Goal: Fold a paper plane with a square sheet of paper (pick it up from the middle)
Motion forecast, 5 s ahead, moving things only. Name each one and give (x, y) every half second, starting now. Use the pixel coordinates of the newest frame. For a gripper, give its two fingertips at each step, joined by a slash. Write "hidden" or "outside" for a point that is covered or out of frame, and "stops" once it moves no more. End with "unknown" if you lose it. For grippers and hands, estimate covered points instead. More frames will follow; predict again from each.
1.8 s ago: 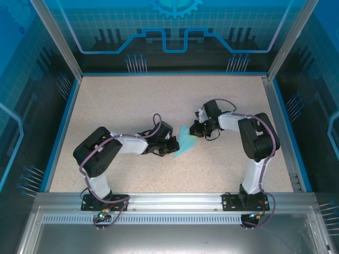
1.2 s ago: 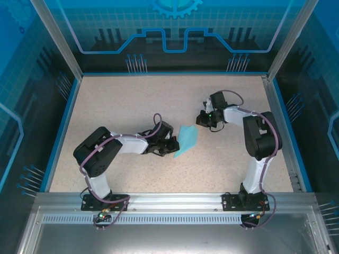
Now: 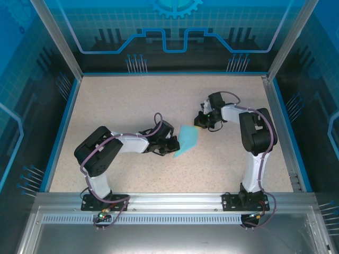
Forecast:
robot's left gripper: (178, 149)/(178, 149) (178, 149)/(178, 149) (178, 149)/(178, 149) (179, 149)/(179, 149) (181, 150)/(182, 150) (180, 152)/(181, 152) (179, 153)/(179, 153) (176, 156)/(176, 156) (171, 160)/(171, 160) (182, 144)/(182, 144) (181, 148)/(181, 148)
robot's right gripper: (194, 126)/(194, 126) (188, 131)/(188, 131) (182, 141)/(182, 141) stops

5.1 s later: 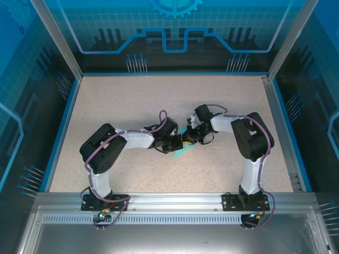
light blue folded paper: (185, 140) (185, 140) (185, 140) (184, 140) (184, 140) (184, 140) (184, 140) (184, 140) (184, 140) (183, 138) (181, 131)
robot's left gripper: (181, 148)/(181, 148) (180, 149)/(180, 149) (175, 155)/(175, 155) (174, 156)/(174, 156) (174, 156)/(174, 156) (174, 157)/(174, 157) (174, 157)/(174, 157) (174, 156)/(174, 156) (171, 139)/(179, 137) (151, 134)/(167, 128) (150, 133)/(165, 125)
robot's right gripper: (182, 143)/(182, 143) (182, 143)/(182, 143) (183, 144)/(183, 144) (181, 145)/(181, 145) (179, 149)/(179, 149) (182, 146)/(182, 146) (188, 134)/(188, 134) (197, 122)/(198, 123) (188, 135)/(194, 138) (183, 138)/(187, 141) (179, 138)/(180, 139)

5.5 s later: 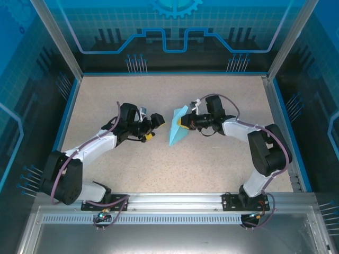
light blue folded paper: (179, 124) (176, 119) (170, 117) (161, 118) (151, 119) (154, 120) (159, 128) (160, 129) (159, 129) (162, 131) (168, 136)
robot's left gripper: (155, 134)/(165, 123) (167, 127)/(171, 119) (169, 123)/(171, 120) (165, 122)/(165, 121) (150, 123)/(151, 123) (148, 126)/(150, 126) (157, 131)/(165, 132) (151, 124)/(165, 120) (128, 135)/(142, 124) (125, 137)/(137, 125) (128, 137)/(140, 125)
robot's right gripper: (178, 124)/(178, 124) (173, 113)/(174, 114) (172, 114)/(173, 115) (174, 107)/(179, 112) (175, 105)/(190, 110) (188, 117)/(204, 123) (194, 122)/(210, 127) (183, 132)/(197, 134) (152, 135)/(160, 136) (156, 142)/(163, 142) (168, 151)/(175, 149)

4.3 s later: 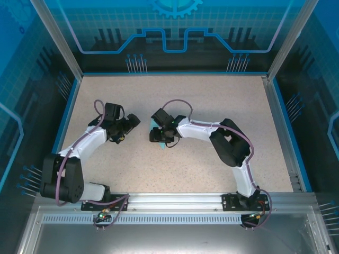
light blue folded paper: (159, 130) (165, 134) (170, 138) (170, 138) (171, 138) (171, 138) (171, 138) (171, 138) (171, 138) stops
robot's left gripper: (124, 136)/(137, 123) (126, 137)/(139, 125) (132, 137)/(144, 126) (140, 138)/(152, 128) (147, 142)/(158, 133) (154, 147)/(164, 139) (161, 143)/(167, 138) (162, 142)/(166, 140) (165, 140)/(167, 140) stops
robot's right gripper: (153, 139)/(160, 140) (166, 150)/(173, 147) (162, 140)/(170, 140) (167, 141)/(174, 143) (169, 141)/(176, 144) (171, 139)/(176, 143) (172, 140)/(176, 143) (172, 140)/(176, 143) (172, 140)/(177, 143) (173, 140)/(182, 137) (174, 150)/(180, 144)

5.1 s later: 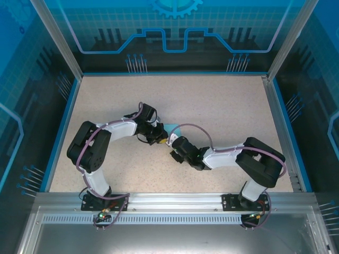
robot's left gripper: (168, 140)/(168, 140) (168, 140)/(168, 140) (167, 139)/(168, 138) (156, 132)/(161, 128) (156, 136)/(160, 132) (163, 137)/(167, 134) (166, 140)/(169, 138) (168, 140)/(170, 138) (169, 141)/(171, 139) stops
robot's right gripper: (174, 150)/(179, 145) (174, 145)/(177, 141) stops

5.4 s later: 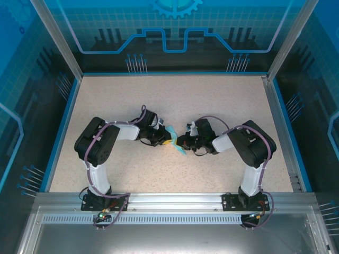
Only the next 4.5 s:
robot's right gripper: (175, 144)/(175, 144) (176, 145)/(178, 146) (178, 148)/(179, 149) (180, 148)/(180, 148) (179, 148)/(179, 148) (179, 148)/(179, 149) (181, 151)/(182, 151) (181, 152)/(183, 152) (176, 142)/(178, 142) (177, 148)/(179, 149)

